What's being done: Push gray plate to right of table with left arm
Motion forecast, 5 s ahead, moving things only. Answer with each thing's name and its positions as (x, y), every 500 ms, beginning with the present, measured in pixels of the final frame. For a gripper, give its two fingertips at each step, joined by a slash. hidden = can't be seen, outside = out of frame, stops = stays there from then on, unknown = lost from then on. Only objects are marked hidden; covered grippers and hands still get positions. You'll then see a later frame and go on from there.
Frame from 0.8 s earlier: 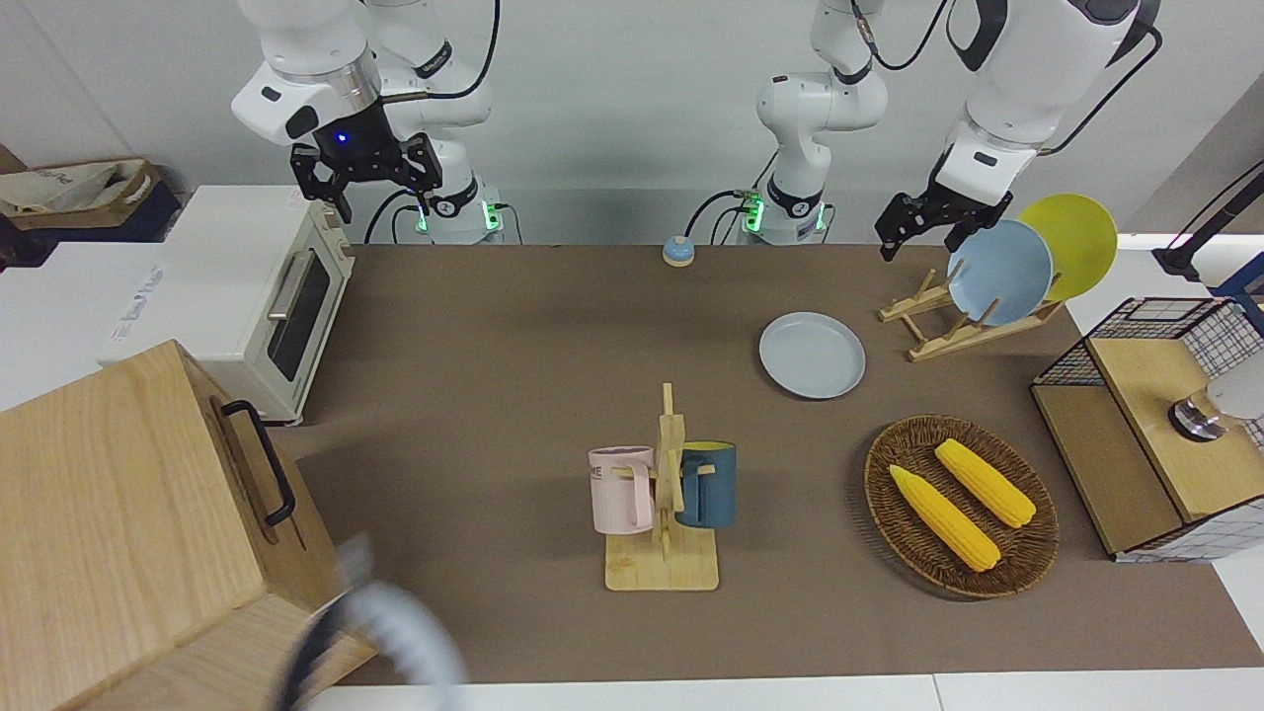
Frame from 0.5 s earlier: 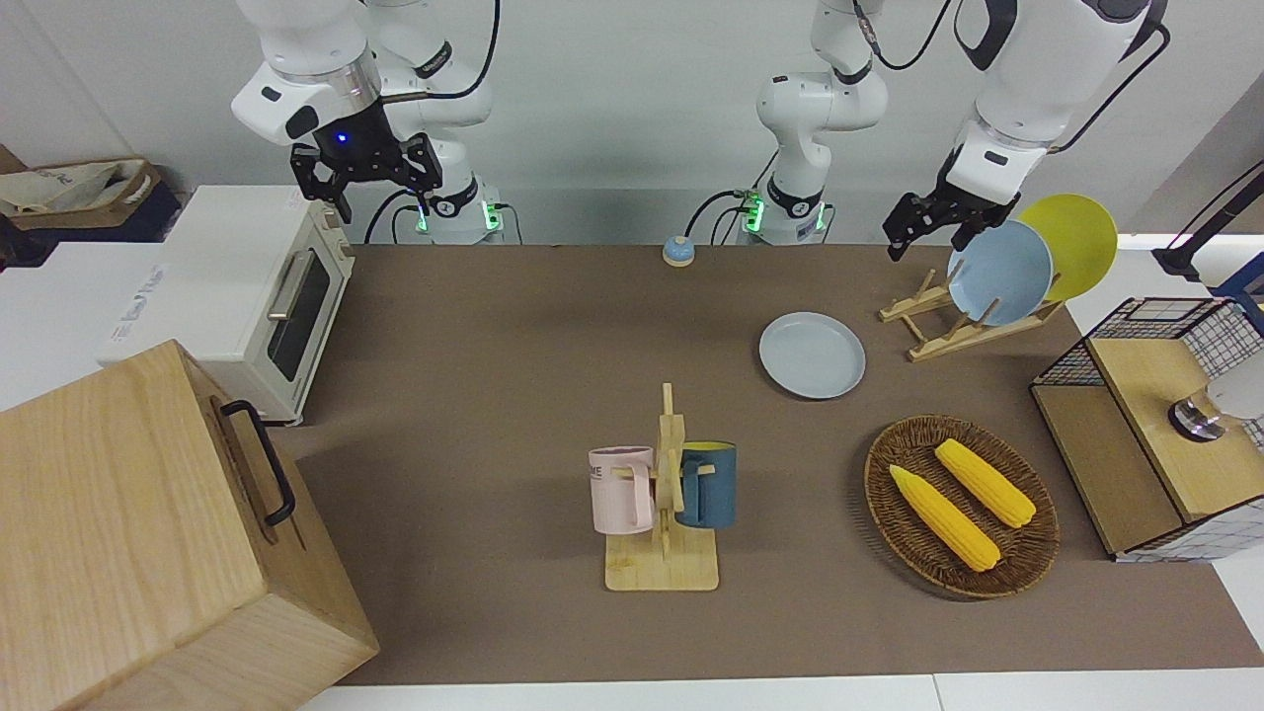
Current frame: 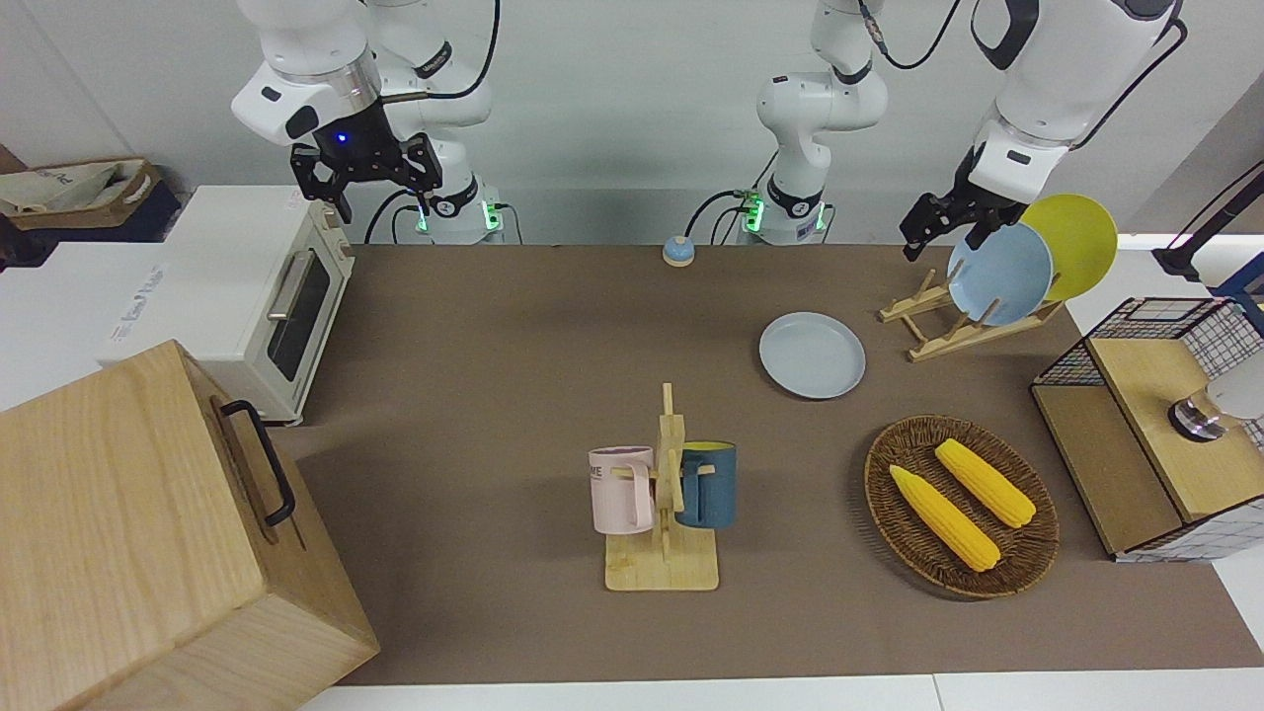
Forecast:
gray plate: (812, 355) (812, 355) (812, 355) (812, 355) (812, 355) (812, 355) (813, 355) (815, 355) (814, 355) (774, 362) (726, 367)
robot's left gripper: (911, 256)/(968, 244) (908, 258)/(965, 246) (885, 298)/(939, 287) (856, 332)/(903, 322) (843, 343)/(884, 334) (854, 342)/(865, 340) (858, 342)/(859, 342) (858, 342)/(859, 342) (857, 342)/(859, 342) (820, 347)/(821, 347) (763, 351)/(764, 351)

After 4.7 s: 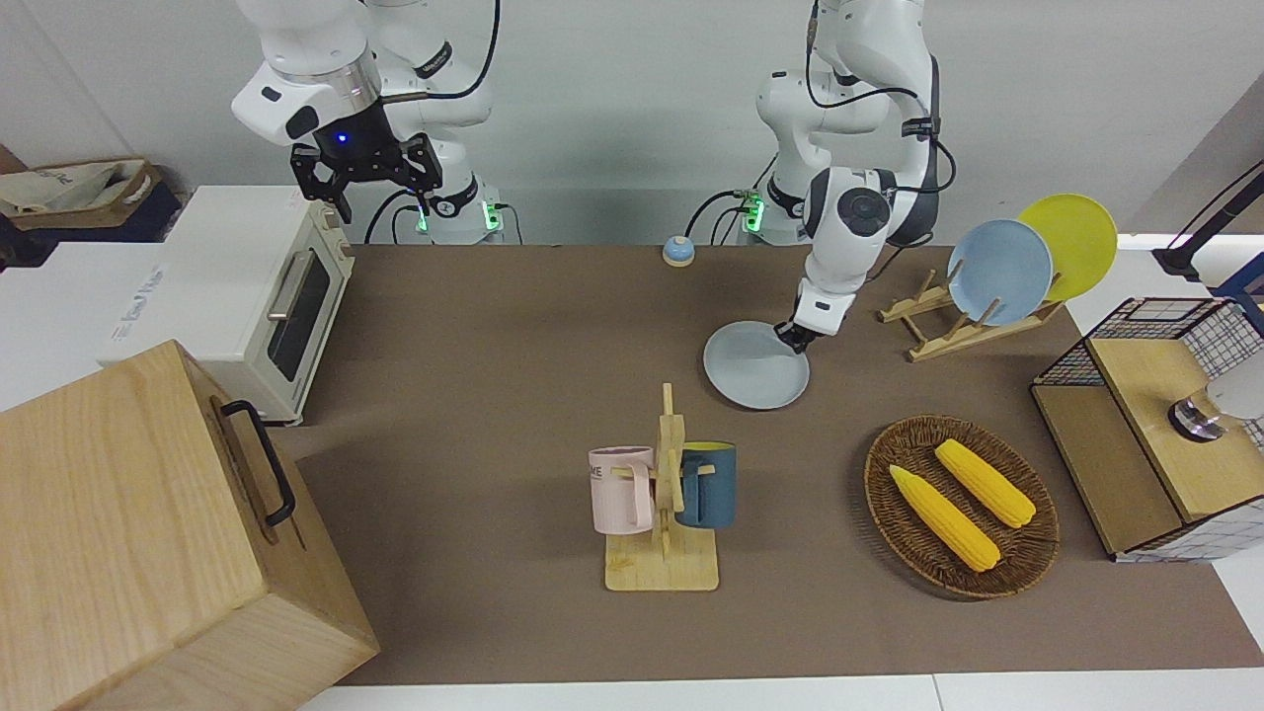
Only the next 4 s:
gray plate: (756, 365) (711, 368) (666, 371) (616, 371) (592, 371) stops
robot's left gripper: (799, 349)/(800, 348) (752, 352)/(753, 351) (705, 351)/(706, 350) (657, 347)/(658, 346) (625, 348)/(630, 344) (624, 350)/(661, 331) (675, 332)/(724, 316) (782, 294)/(837, 285) (841, 264)/(901, 259)

